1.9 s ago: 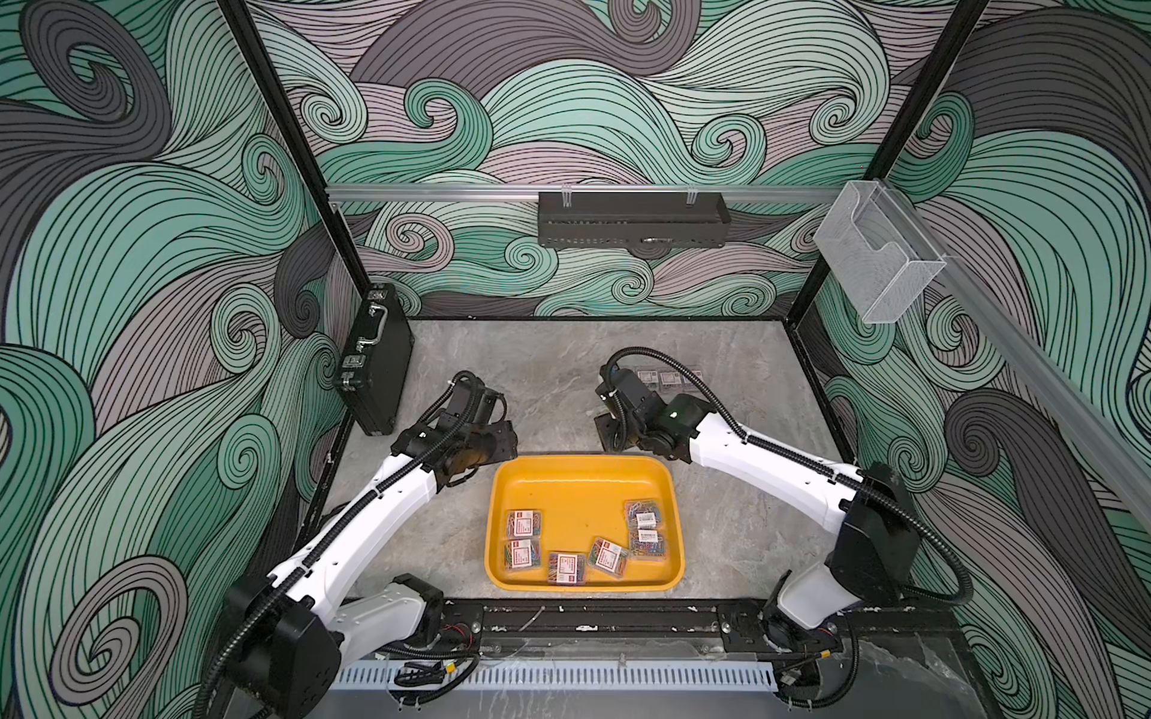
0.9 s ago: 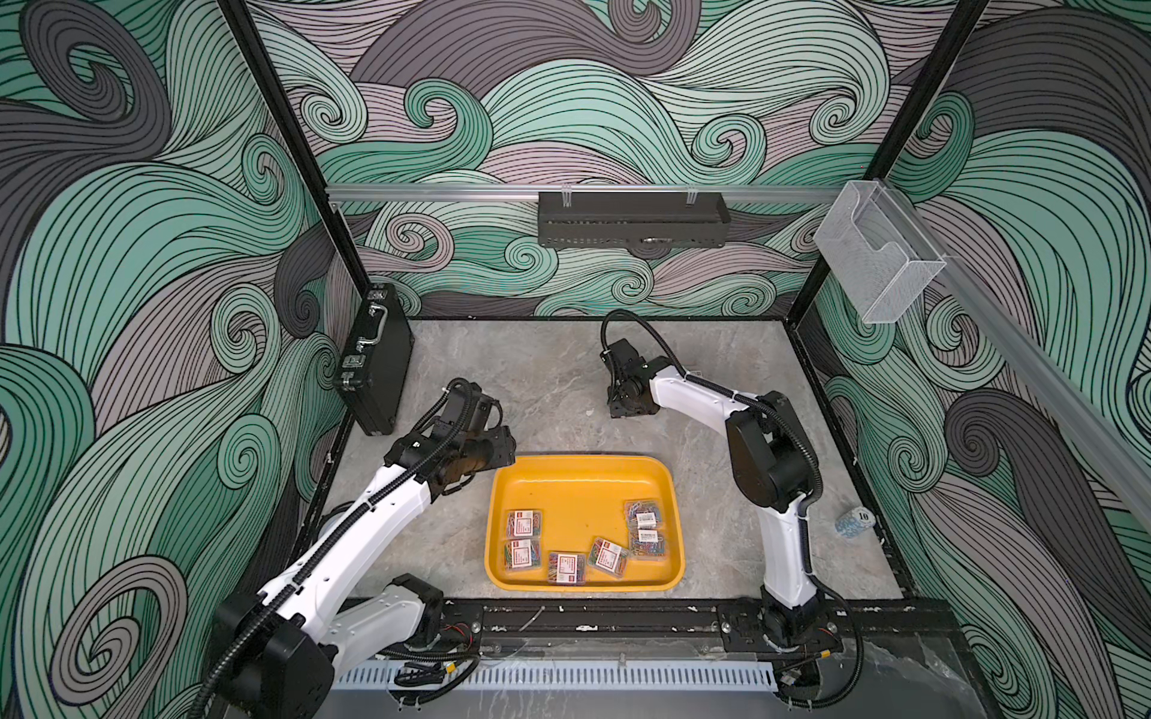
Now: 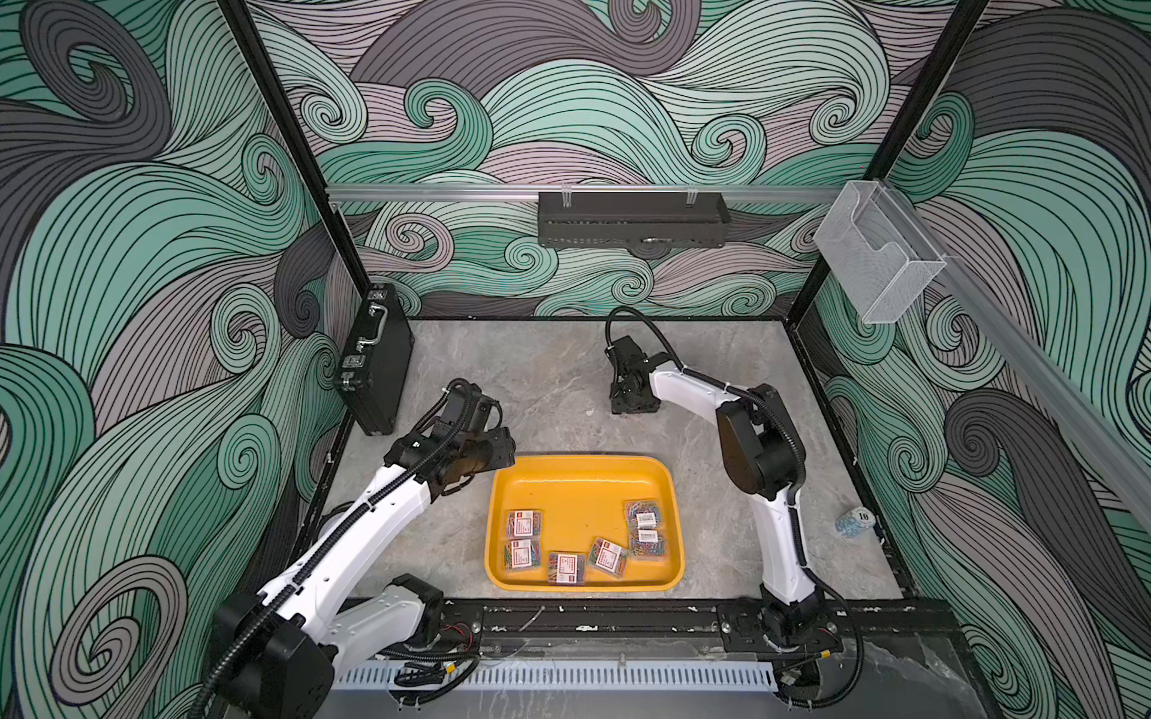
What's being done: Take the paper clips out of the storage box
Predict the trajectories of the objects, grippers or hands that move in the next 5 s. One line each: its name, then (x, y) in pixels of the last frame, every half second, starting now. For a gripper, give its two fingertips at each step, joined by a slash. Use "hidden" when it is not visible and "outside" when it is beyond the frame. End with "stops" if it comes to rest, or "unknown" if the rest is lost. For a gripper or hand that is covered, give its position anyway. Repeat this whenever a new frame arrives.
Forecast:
clear paper clip box: (523, 523) (523, 523) (523, 523) (523, 523) (523, 523) (527, 522) (539, 520) (550, 517) (557, 517) stops
robot's left gripper: (486, 452)/(513, 446) (486, 452)/(513, 446) (486, 455)/(515, 449) (499, 484)/(528, 478) (508, 499)/(540, 494) (505, 516)/(537, 510) (510, 525)/(542, 518) (526, 519)/(556, 515) (529, 520)/(562, 516) (527, 523)/(559, 520) (557, 503)/(586, 505)
robot's right gripper: (619, 406)/(641, 405) (617, 405)/(641, 404) (626, 398)/(653, 397) (629, 405)/(658, 401) (633, 414)/(662, 411) (634, 413)/(664, 410) (637, 412)/(667, 409) stops

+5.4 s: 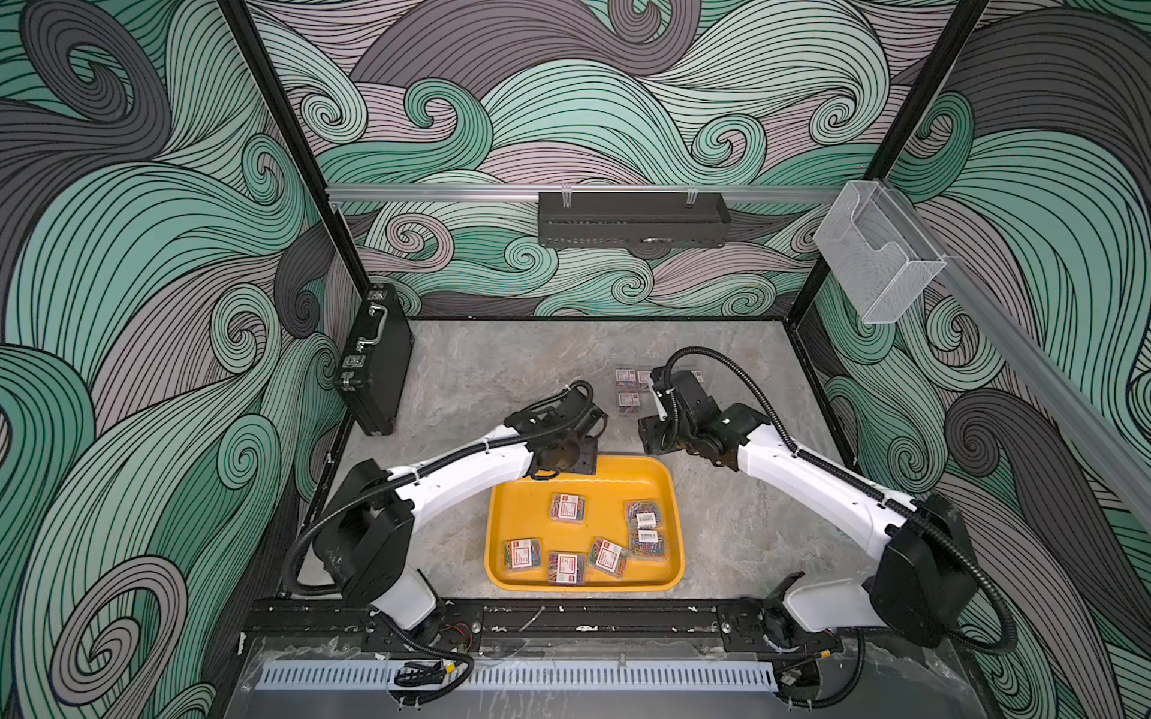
clear paper clip box: (567, 509) (567, 509) hidden hidden hidden hidden hidden hidden (599, 431) (641, 404) (664, 400)
robot's left gripper: (562, 456)/(592, 458) (506, 433)/(536, 428) (492, 434)/(523, 429) (492, 434)/(522, 429) (490, 437)/(521, 431) (490, 438)/(521, 432) stops
robot's right gripper: (640, 433)/(670, 426) (578, 492)/(599, 469) (558, 520)/(573, 492) (561, 519)/(578, 492) (569, 501)/(586, 484) (567, 505)/(588, 485) (568, 507)/(584, 490) (568, 481)/(585, 464) (596, 443)/(615, 430) (634, 418)/(657, 409) (661, 409)/(685, 404)

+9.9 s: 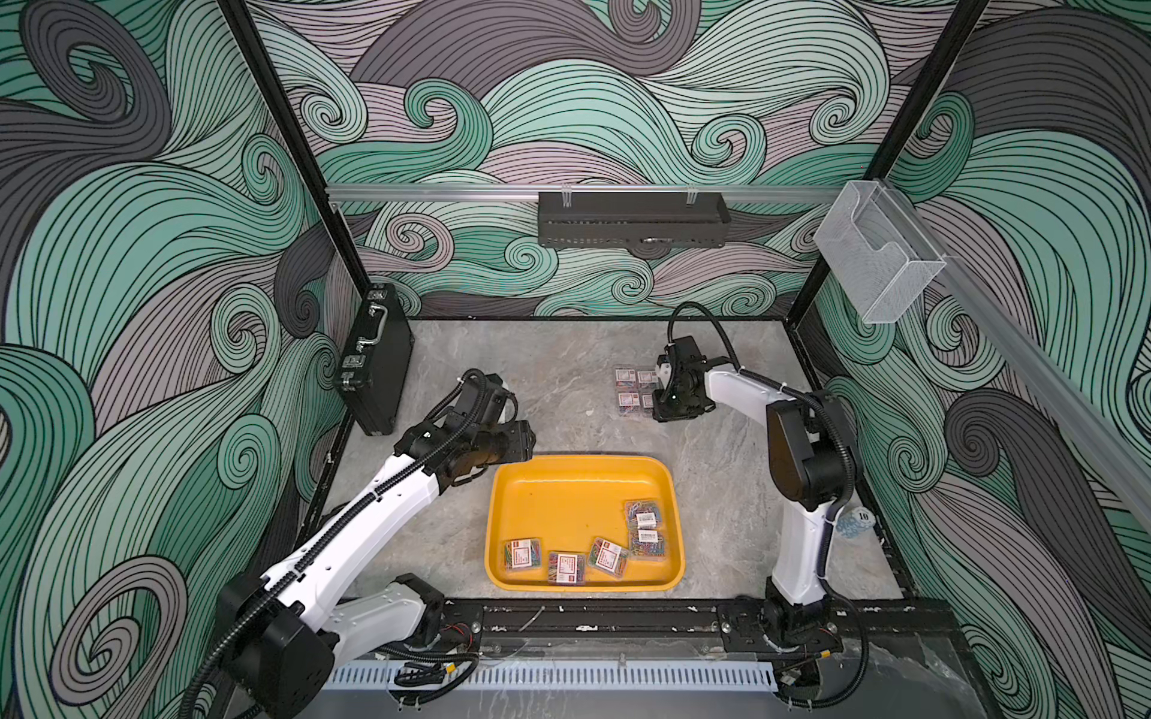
clear paper clip box: (608, 557) (608, 557) (608, 557) (608, 557) (608, 557) hidden hidden hidden (581, 494) stops
robot's left gripper: (505, 443)/(533, 439) (512, 452)/(541, 450) (534, 494)/(565, 499) (579, 532)/(612, 543) (595, 544)/(639, 562) (584, 550)/(627, 569) (577, 539)/(611, 554) (567, 497)/(599, 510) (566, 468)/(602, 481) (518, 437)/(556, 440) (490, 435)/(530, 432)
robot's right gripper: (654, 416)/(670, 415) (652, 416)/(669, 415) (661, 418)/(681, 416) (666, 426)/(688, 425) (668, 426)/(691, 424) (668, 426)/(691, 424) (669, 426)/(692, 424) (669, 426)/(692, 424) (651, 426)/(674, 421) (605, 454)/(625, 440) (575, 495)/(593, 473)

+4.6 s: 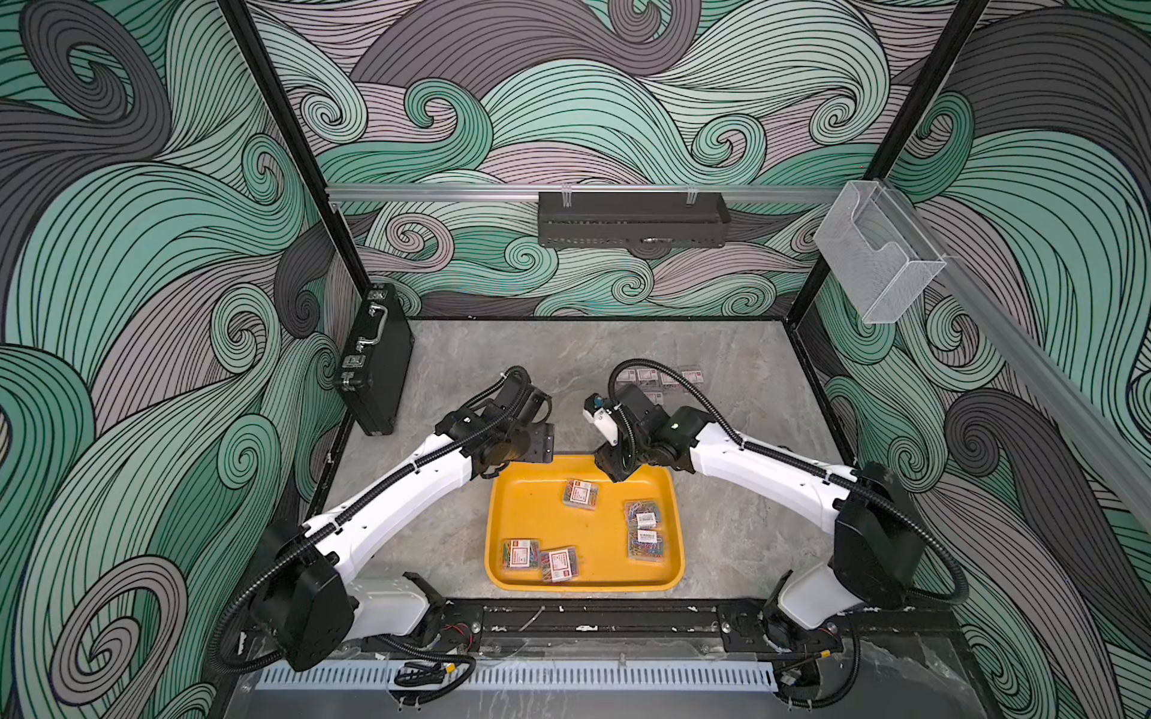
clear paper clip box: (581, 494) (581, 494) hidden hidden hidden hidden hidden hidden hidden (646, 418) (676, 406)
robot's left gripper: (512, 441)/(550, 442) (488, 436)/(527, 434) (487, 440)/(526, 438) (488, 441)/(527, 439) (488, 442)/(527, 440) (487, 443)/(526, 441) (488, 444)/(527, 442) (488, 444)/(527, 442) (498, 442)/(535, 441) stops
robot's right gripper: (597, 464)/(616, 448) (573, 498)/(590, 476) (574, 505)/(591, 481) (575, 508)/(590, 486) (573, 509)/(587, 491) (572, 511)/(587, 491) (571, 511)/(587, 491) (573, 508)/(586, 491) (584, 478)/(599, 461) (643, 423)/(662, 414) (677, 421)/(697, 416)

